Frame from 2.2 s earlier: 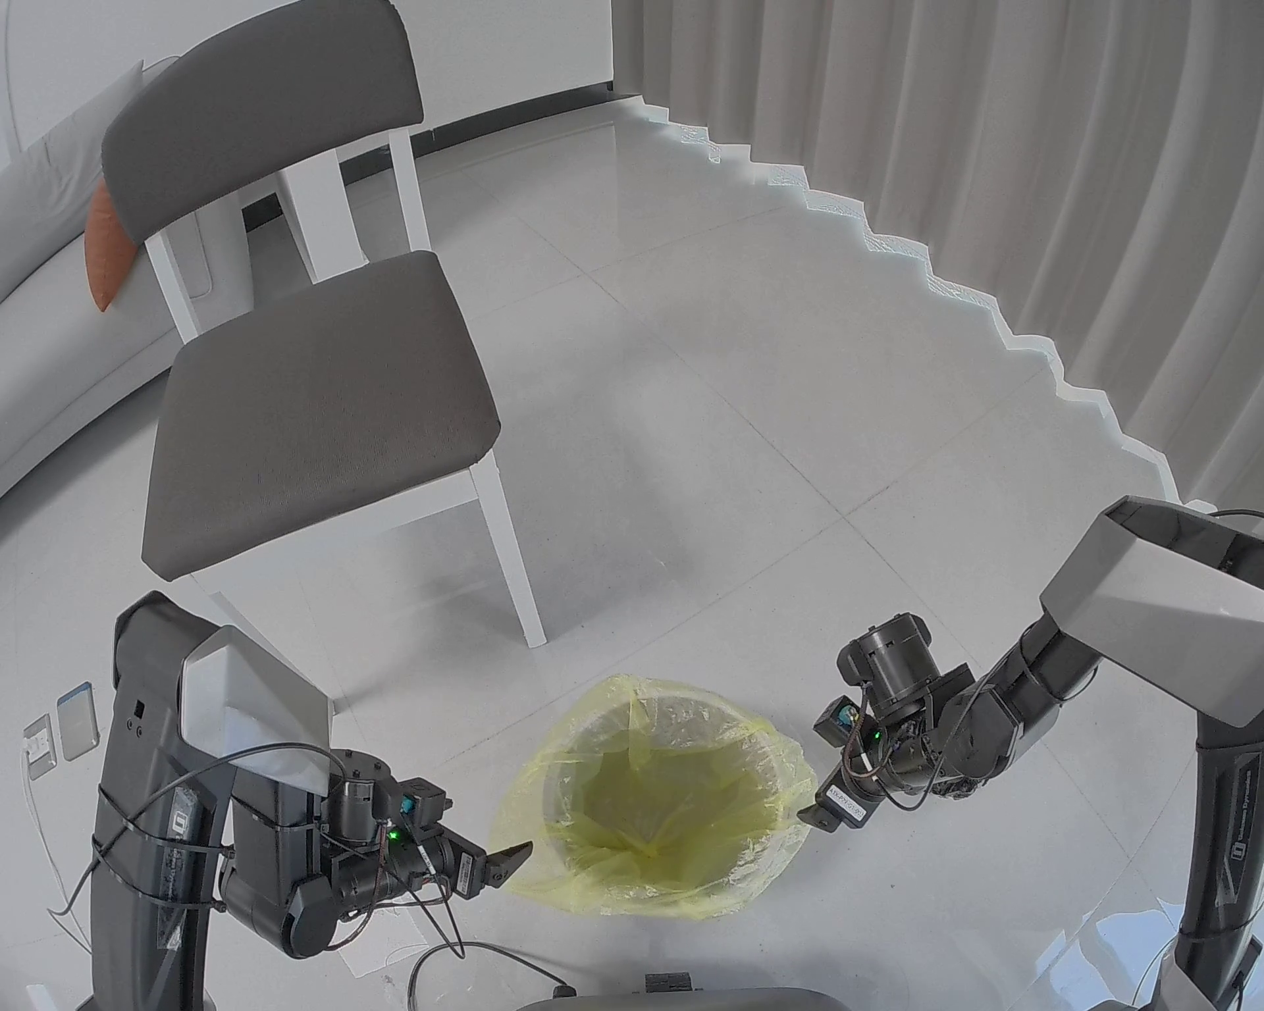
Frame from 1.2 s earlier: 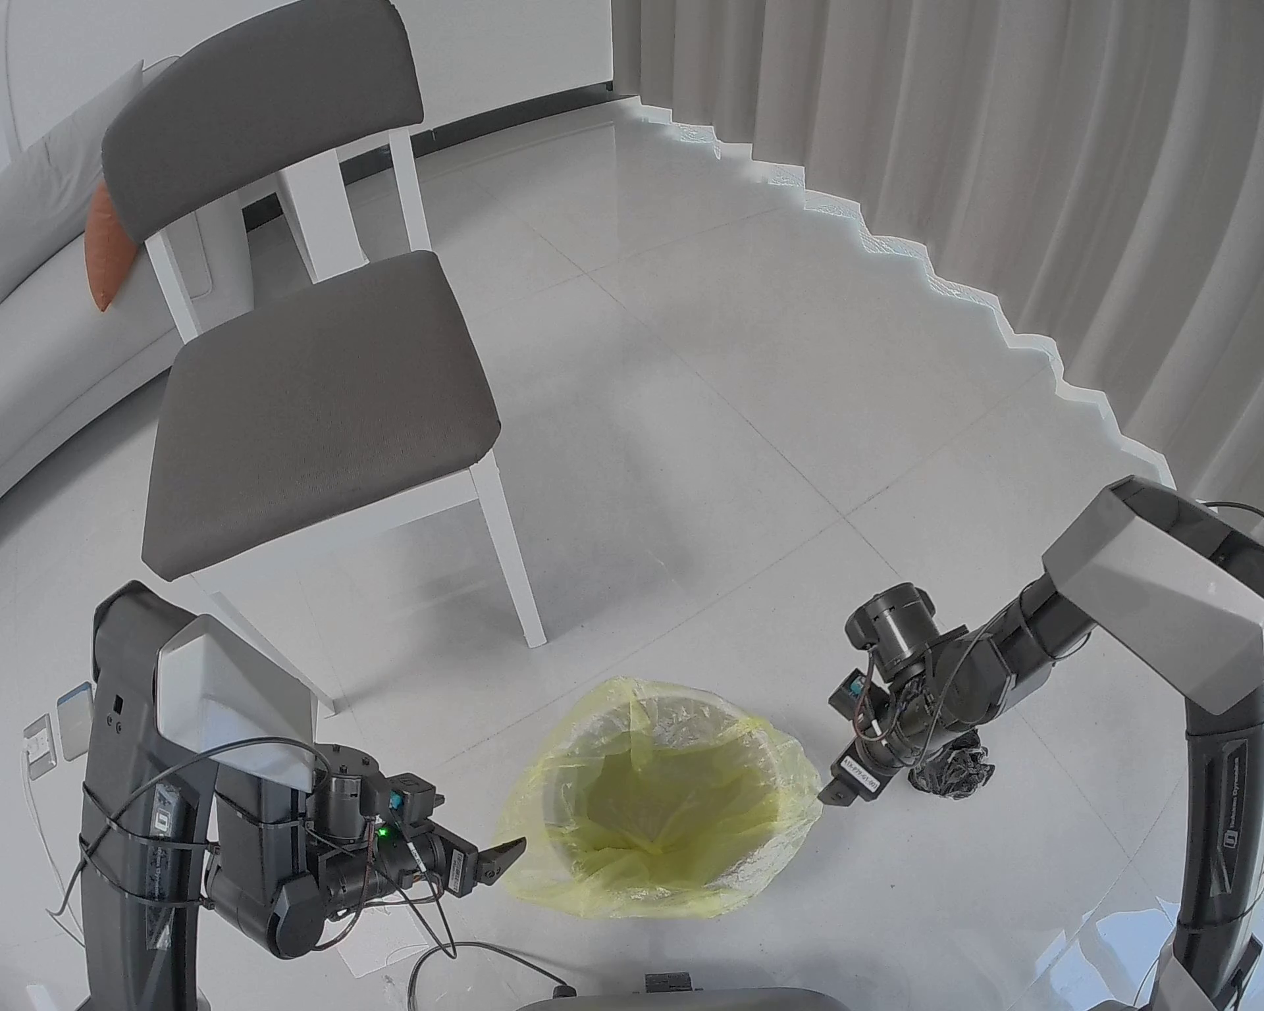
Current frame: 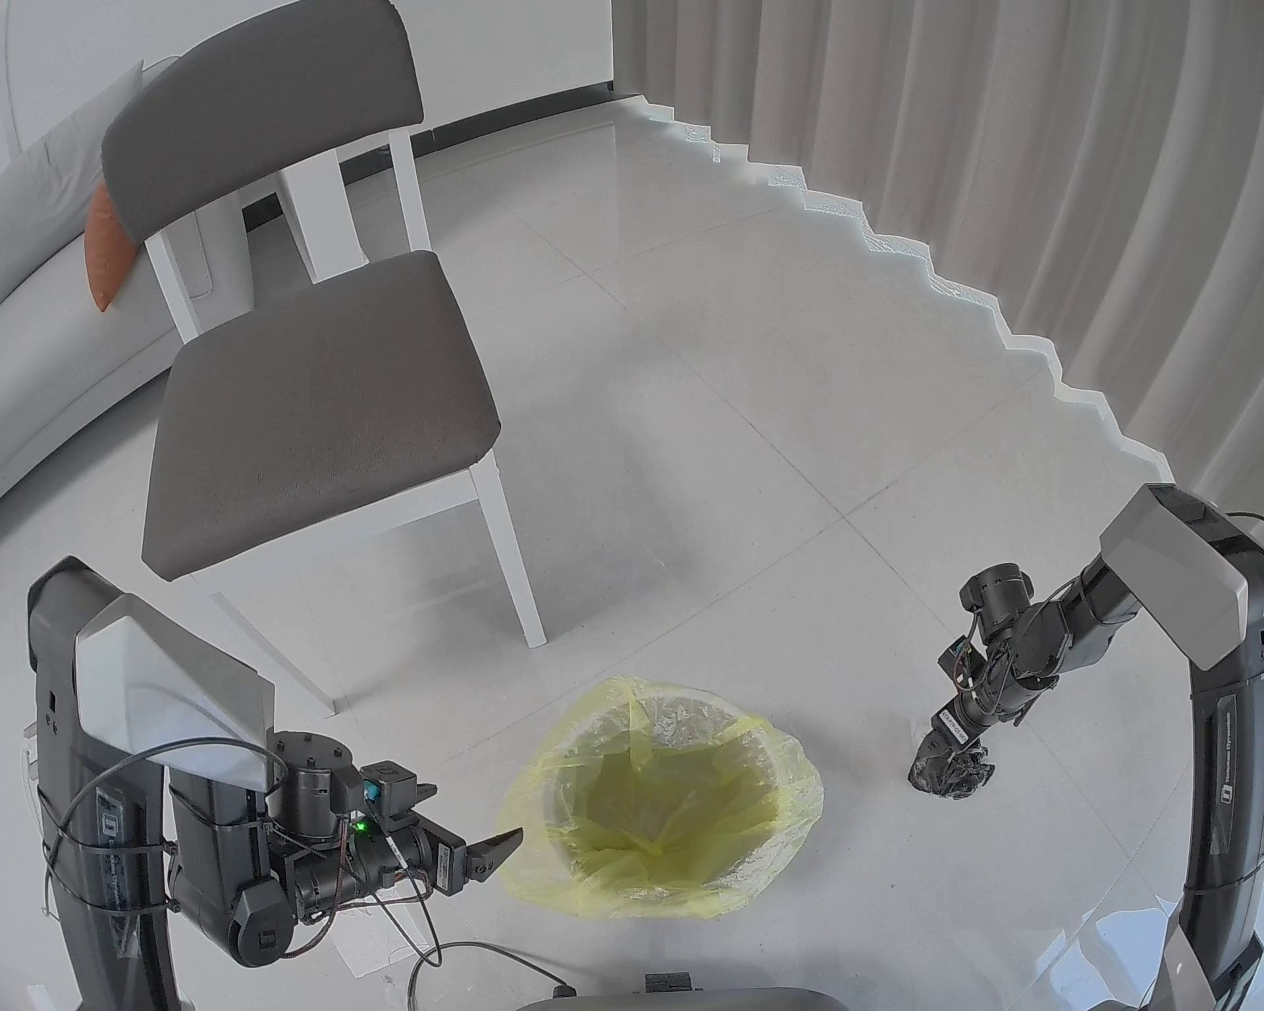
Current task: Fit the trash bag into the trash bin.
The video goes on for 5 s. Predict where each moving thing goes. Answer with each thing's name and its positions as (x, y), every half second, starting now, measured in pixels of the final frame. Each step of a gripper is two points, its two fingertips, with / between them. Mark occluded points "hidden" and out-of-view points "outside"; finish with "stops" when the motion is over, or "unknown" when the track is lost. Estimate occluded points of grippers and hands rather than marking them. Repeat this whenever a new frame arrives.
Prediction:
yellow trash bag: (662, 800) (660, 787) (657, 763) stops
white trash bin: (666, 798) (665, 786) (664, 763) stops
crumpled black plastic bag: (950, 766) (949, 757) (947, 740) (946, 735) (948, 730) (956, 707) (965, 683) (909, 661) (757, 640) (685, 716) (680, 800)
robot's left gripper: (438, 795)/(519, 840) (439, 793)/(521, 840) (438, 787)/(522, 835) (453, 793)/(536, 844) (460, 791)/(543, 842) (457, 793)/(539, 843) (442, 786)/(527, 835) (391, 774)/(483, 813) (362, 759)/(458, 796) (342, 740)/(439, 772) (339, 736)/(436, 765)
robot's right gripper: (927, 747)/(983, 699) (936, 744)/(991, 699) (938, 723)/(993, 680) (931, 701)/(985, 661) (932, 730)/(985, 690) (947, 726)/(968, 711) (965, 698)/(968, 696) (930, 624)/(933, 621) (767, 618)/(771, 613) (692, 710)/(695, 705) (700, 803)/(703, 798)

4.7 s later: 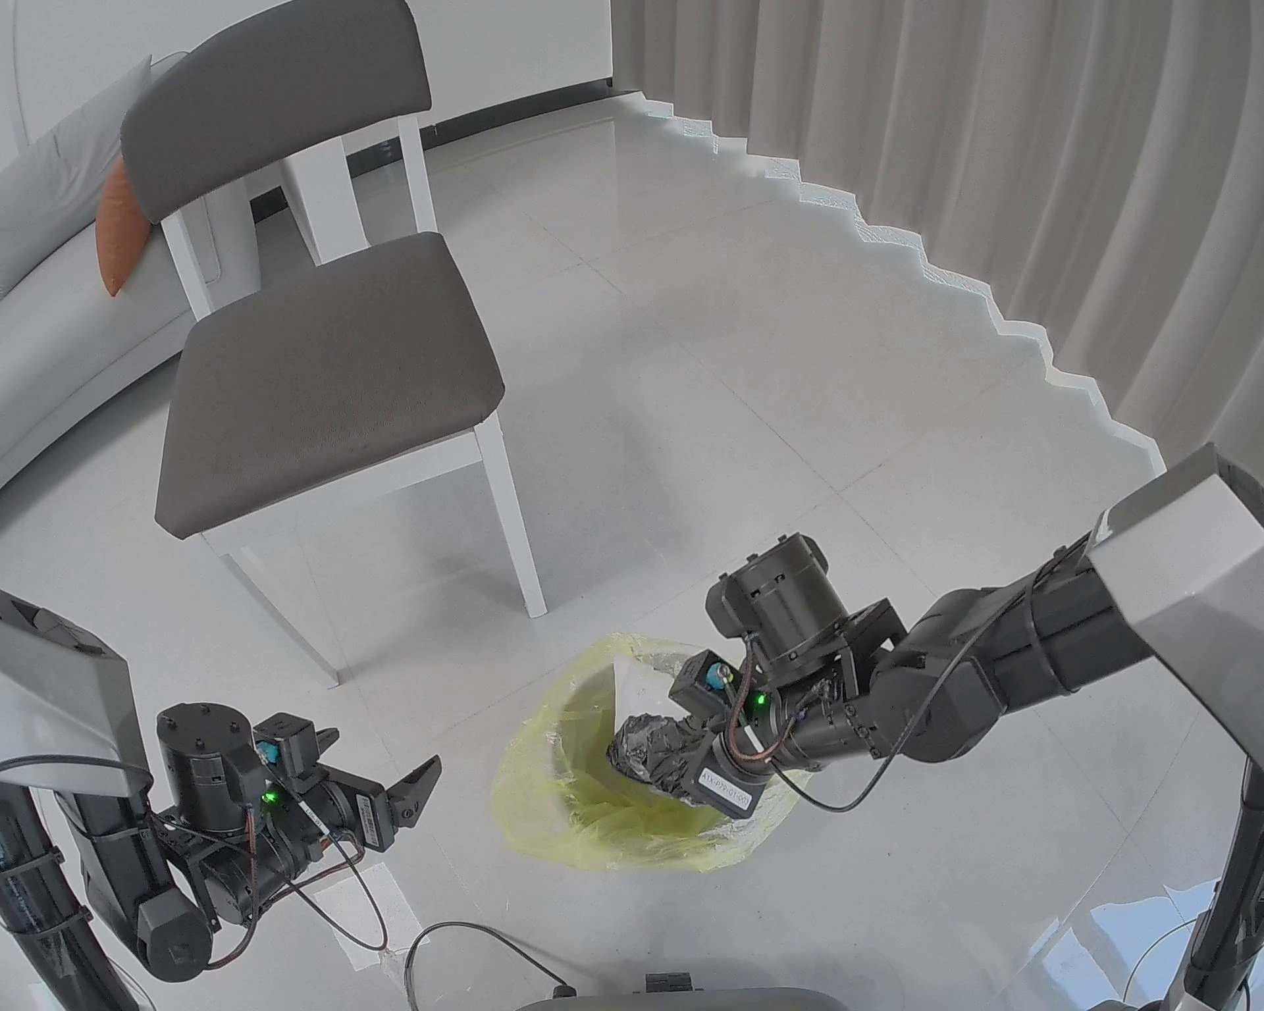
crumpled black plastic bag: (664, 756) (691, 829) (656, 784) (671, 832) (653, 810) (648, 802) (668, 804) (681, 806) (676, 808) (671, 809) (665, 807)
robot's left gripper: (341, 739)/(437, 769) (342, 735)/(438, 762) (346, 735)/(443, 763) (346, 734)/(443, 760) (345, 733)/(442, 756) (350, 738)/(446, 761) (371, 765)/(466, 788) (413, 776)/(502, 796) (408, 799)/(492, 822) stops
robot's right gripper: (688, 750)/(691, 745) (716, 825)/(719, 820) (686, 780)/(689, 775) (700, 846)/(702, 841) (677, 808)/(679, 803) (666, 802)/(668, 797) (655, 837)/(698, 760) (674, 805)/(726, 719) (635, 809)/(690, 717) (663, 800)/(703, 707) (606, 839)/(678, 772)

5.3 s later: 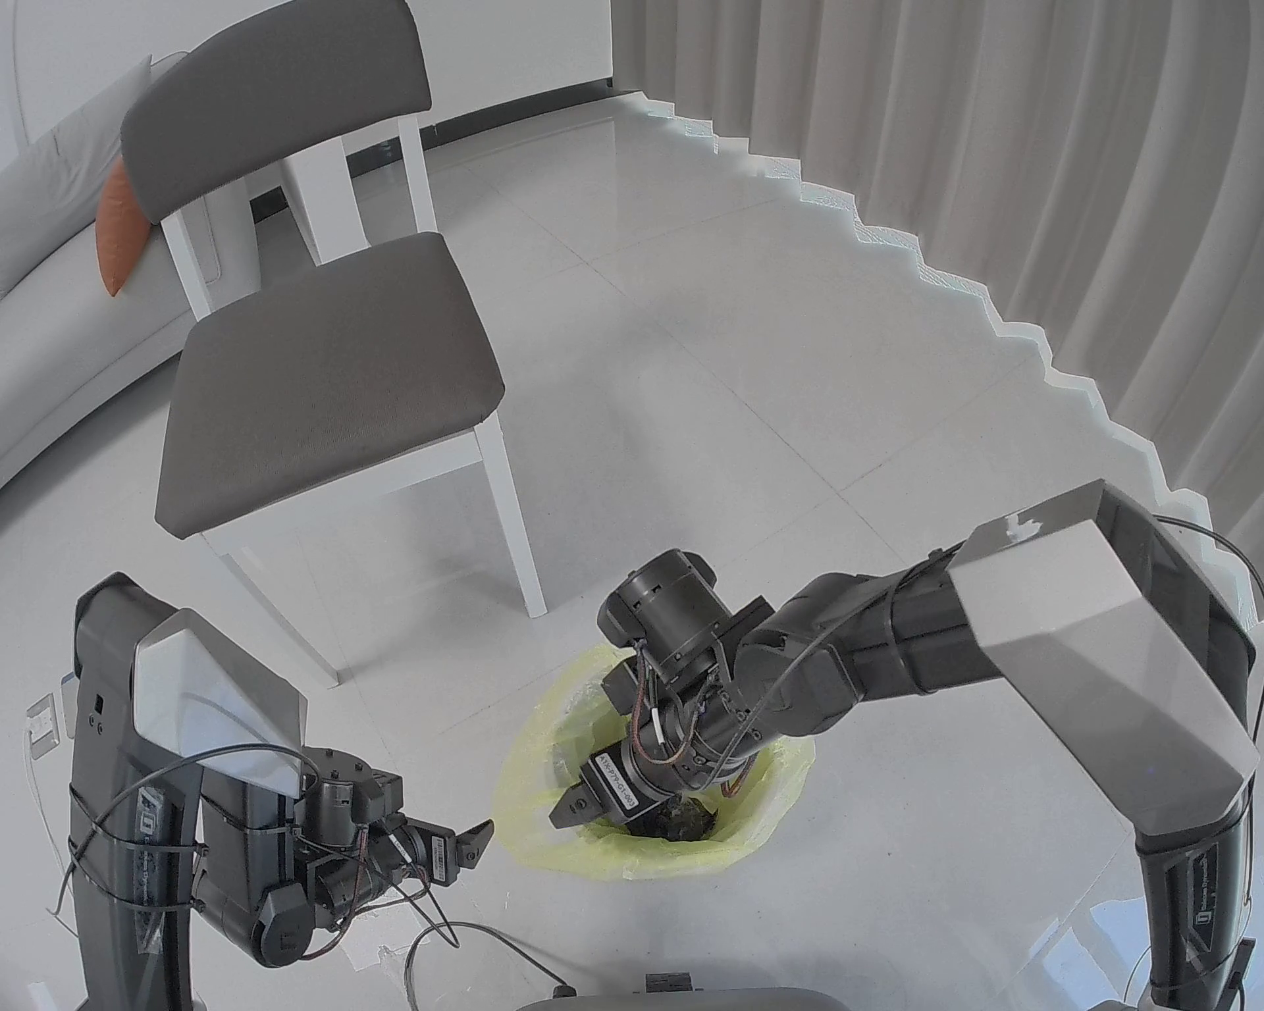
robot's left gripper: (404, 807)/(490, 831) (411, 797)/(497, 820) (445, 788)/(526, 812) (478, 763)/(557, 788) (475, 755)/(555, 781) (444, 772)/(524, 801) (450, 770)/(530, 800) (438, 768)/(519, 797) (395, 771)/(479, 802) (372, 734)/(465, 770) (383, 731)/(478, 770)
robot's right gripper: (558, 817)/(647, 772) (638, 783)/(716, 713) (742, 742)/(816, 668) (791, 730)/(859, 659) (820, 734)/(882, 668) (788, 746)/(847, 683) (776, 754)/(831, 693) (790, 744)/(848, 682) (680, 758)/(743, 671) (670, 824)/(708, 733) (661, 862)/(693, 771)

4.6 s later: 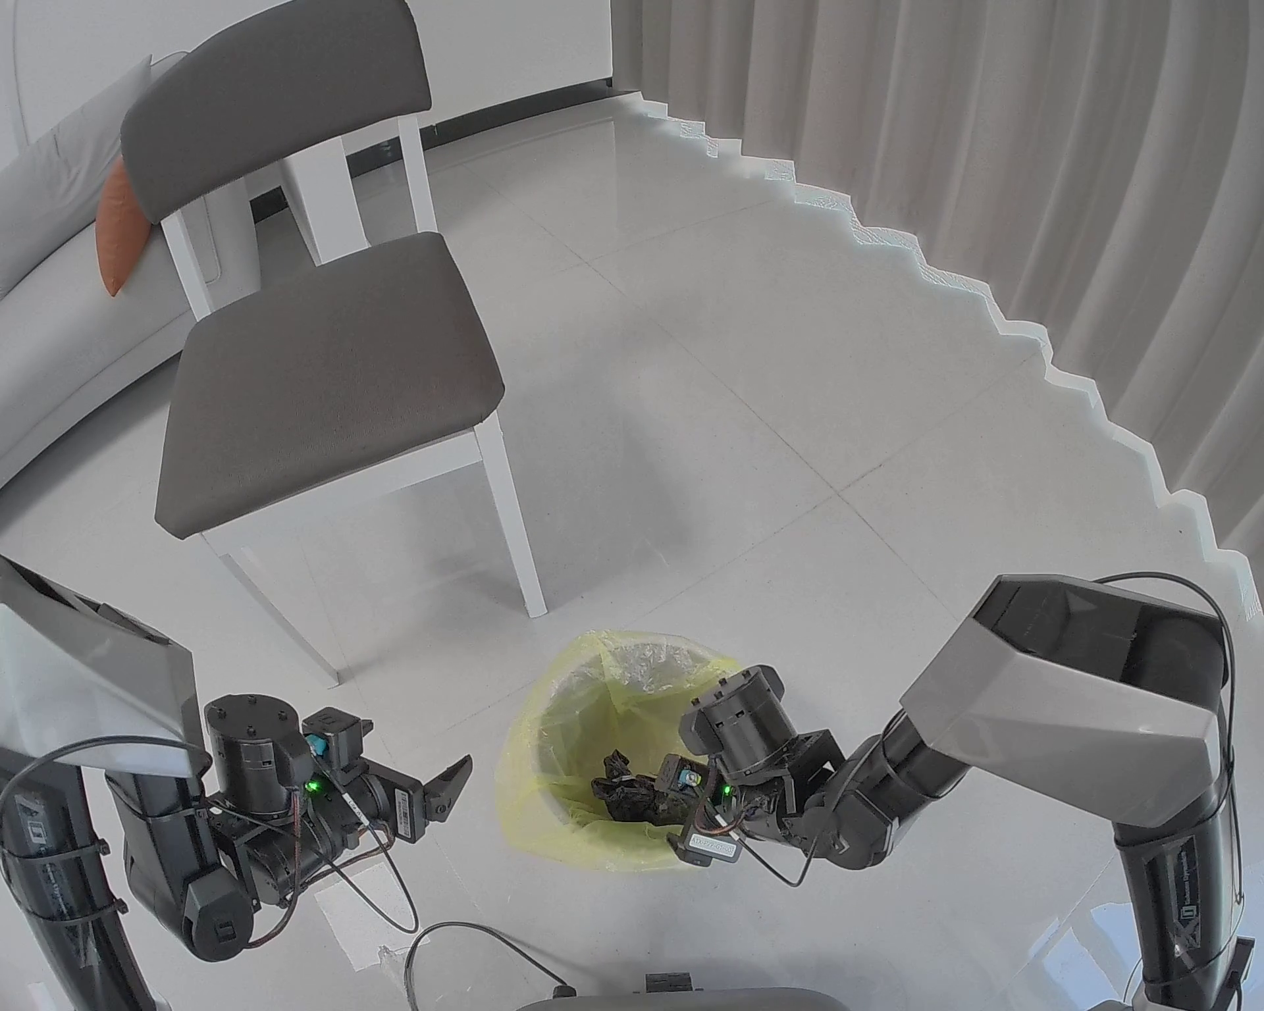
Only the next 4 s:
white trash bin: (650, 748) (661, 762) (670, 772) stops
robot's left gripper: (375, 731)/(468, 768) (384, 730)/(479, 770) (379, 716)/(475, 752) (344, 634)/(449, 663) (228, 648)/(333, 689) (93, 717)/(175, 768) (70, 832)/(148, 875) (42, 838)/(115, 858) (40, 856)/(107, 861)
robot's right gripper: (671, 831)/(708, 741) (659, 862)/(691, 771) (671, 825)/(710, 734) (704, 663)/(784, 572) (1005, 478)/(1099, 433) (1245, 585)/outside outside (1215, 824)/outside (1196, 843)/(1260, 803)

